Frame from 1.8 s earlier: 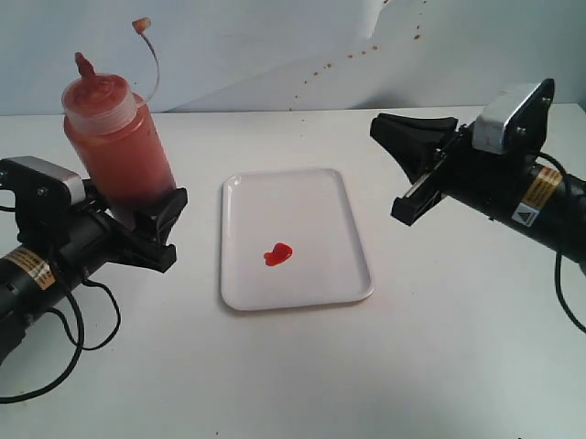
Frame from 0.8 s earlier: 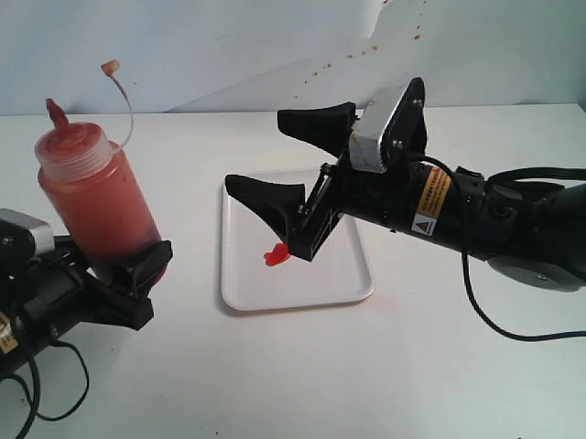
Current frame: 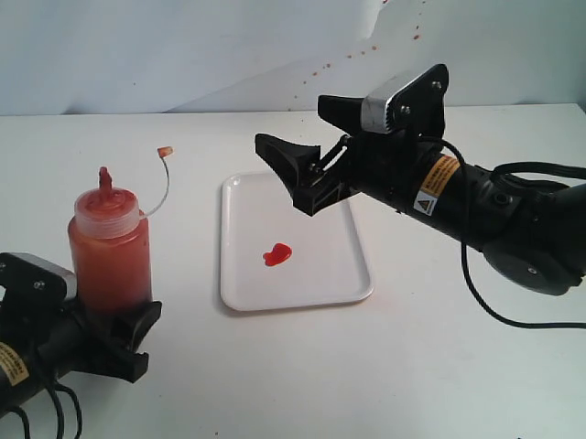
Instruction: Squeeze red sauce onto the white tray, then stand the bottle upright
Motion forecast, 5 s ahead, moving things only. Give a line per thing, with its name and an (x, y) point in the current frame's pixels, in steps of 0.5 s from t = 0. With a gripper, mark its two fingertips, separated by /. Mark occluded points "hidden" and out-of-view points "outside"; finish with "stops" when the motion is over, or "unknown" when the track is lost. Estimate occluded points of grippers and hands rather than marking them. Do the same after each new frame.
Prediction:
red sauce squeeze bottle: (111, 261) (112, 263) (121, 261) (129, 263) (132, 265) stops
robot's left gripper: (113, 287)/(161, 307) (111, 289)/(159, 308) (115, 289)/(162, 309) (128, 288)/(172, 310) (128, 289)/(173, 311) (128, 290)/(173, 311) (128, 291)/(172, 313) stops
robot's right gripper: (260, 142)/(317, 105) (260, 142)/(317, 105) (260, 142)/(317, 105) (260, 142)/(317, 105) (260, 142)/(317, 105) (260, 142)/(317, 105) (260, 142)/(317, 105) (260, 142)/(317, 105) (260, 142)/(317, 105) (253, 161)/(307, 118) (234, 201)/(280, 159)

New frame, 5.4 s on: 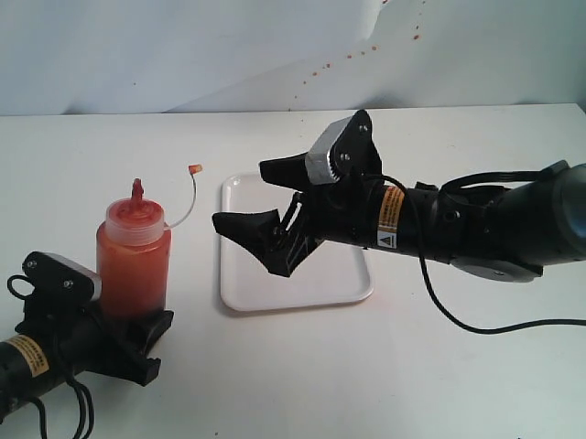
red sauce squeeze bottle: (134, 269) (134, 269) (134, 269) (134, 269) (134, 269) (136, 270) (140, 274) (133, 278) (132, 279) (126, 277) (112, 272)
robot's left gripper: (127, 294)/(172, 317) (127, 294)/(172, 317) (127, 294)/(172, 317) (127, 294)/(172, 317) (127, 294)/(172, 317) (130, 295)/(174, 319) (136, 297)/(179, 323) (135, 299)/(178, 324) (135, 299)/(178, 324) (124, 292)/(182, 325) (117, 285)/(178, 315)
robot's right gripper: (217, 219)/(260, 171) (214, 215)/(258, 169) (188, 237)/(231, 183) (155, 263)/(201, 204) (160, 273)/(204, 225) (143, 267)/(185, 219) (132, 291)/(164, 246) (123, 299)/(150, 257) (124, 299)/(150, 257) (124, 299)/(148, 259) (132, 289)/(138, 279)

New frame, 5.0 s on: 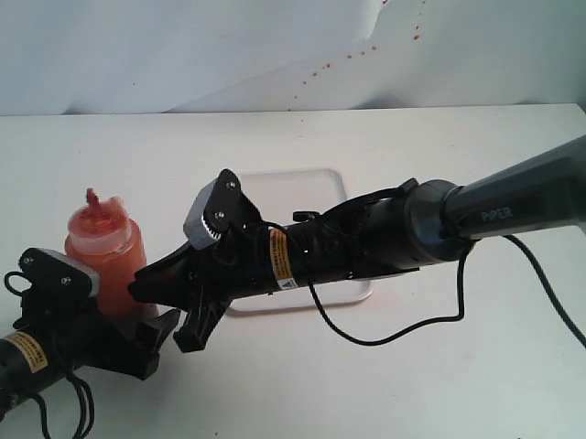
robot's left gripper: (117, 285)/(178, 315) (119, 288)/(180, 320) (108, 294)/(166, 339) (87, 302)/(144, 353) (54, 307)/(115, 363) (3, 278)/(81, 329) outside/(45, 266) outside/(38, 237) outside/(37, 235) outside (0, 170)/(0, 170)
robot's right gripper: (132, 289)/(138, 279) (117, 300)/(122, 292) (117, 300)/(122, 292) (117, 300)/(122, 292) (117, 300)/(122, 292) (117, 300)/(122, 292) (134, 262)/(138, 253) (184, 216)/(184, 215) (393, 131)/(393, 131) (520, 83)/(520, 83) (533, 76)/(533, 76)

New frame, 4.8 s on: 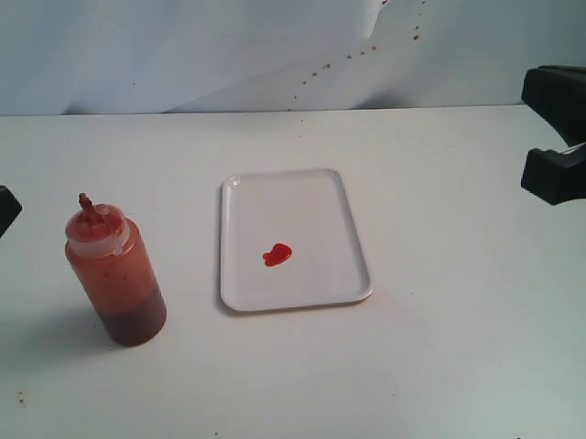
robot's left gripper: (9, 197)/(9, 197) (0, 169)/(0, 169) (9, 186)/(9, 186) outside outside outside outside outside outside outside outside

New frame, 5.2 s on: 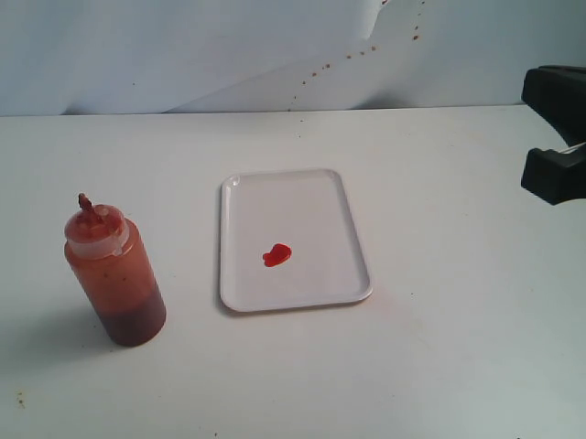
robot's right gripper: (533, 76)/(533, 76) (533, 76)/(533, 76) (533, 76)/(533, 76) (533, 76)/(533, 76) (533, 76)/(533, 76) outside outside outside outside outside outside

